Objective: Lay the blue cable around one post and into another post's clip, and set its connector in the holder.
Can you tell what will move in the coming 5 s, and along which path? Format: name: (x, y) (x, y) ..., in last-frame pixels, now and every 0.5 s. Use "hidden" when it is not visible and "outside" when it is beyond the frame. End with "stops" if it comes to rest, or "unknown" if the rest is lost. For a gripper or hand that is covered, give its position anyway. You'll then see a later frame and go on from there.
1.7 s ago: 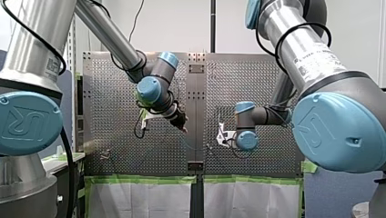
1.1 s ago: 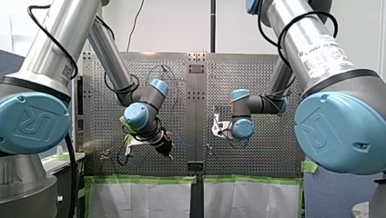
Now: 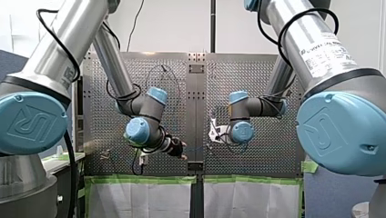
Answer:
robot's left gripper: (183, 151) (190, 155) (195, 143) (198, 141) (203, 147) (202, 153) (199, 149) (197, 148) (200, 150) (200, 160) (198, 162)
robot's right gripper: (229, 136) (227, 136) (226, 137) (227, 136) (227, 135) (226, 135) (229, 137) (233, 137) (239, 146) (245, 146) (248, 147)

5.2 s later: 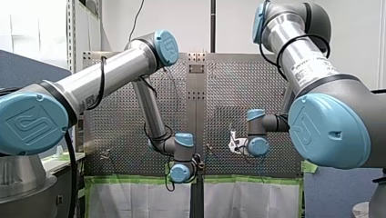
robot's left gripper: (198, 160) (199, 155) (199, 153) (197, 153) (196, 153) (197, 151) (196, 151) stops
robot's right gripper: (249, 146) (251, 146) (252, 145) (256, 145) (257, 145) (258, 144) (259, 145) (260, 151) (260, 148) stops

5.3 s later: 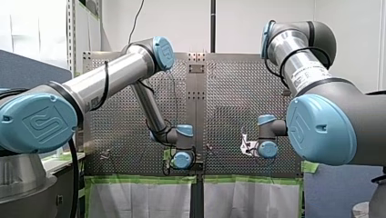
robot's left gripper: (193, 151) (192, 148) (191, 147) (190, 148) (195, 153) (199, 149) (202, 142) (202, 145) (205, 145) (212, 146) (212, 146)

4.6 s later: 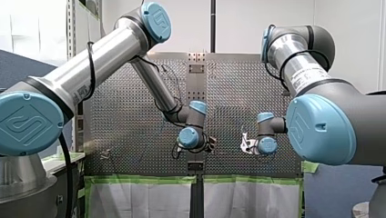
robot's left gripper: (212, 146) (212, 146) (213, 141) (201, 135) (188, 124) (178, 107) (163, 95) (155, 77) (153, 68) (155, 76) (153, 74)

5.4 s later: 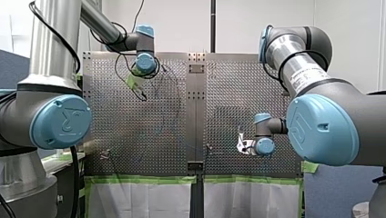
blue cable: (179, 117) (179, 117) (180, 116) (182, 116) (183, 115) (185, 115) (187, 114) (188, 113) stops
robot's left gripper: (150, 71) (154, 78) (154, 76) (156, 84) stops
robot's right gripper: (254, 149) (254, 149) (256, 149) (258, 149) (262, 149) (264, 139) (264, 124) (268, 109) (268, 91) (271, 79) (274, 98)

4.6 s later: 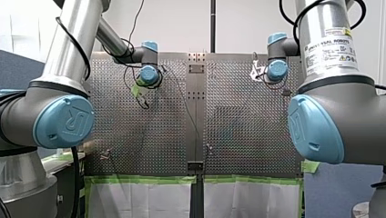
robot's right gripper: (271, 79) (275, 101) (280, 97) (284, 94) (292, 93) (289, 91) (293, 90) (291, 90) (291, 92) stops

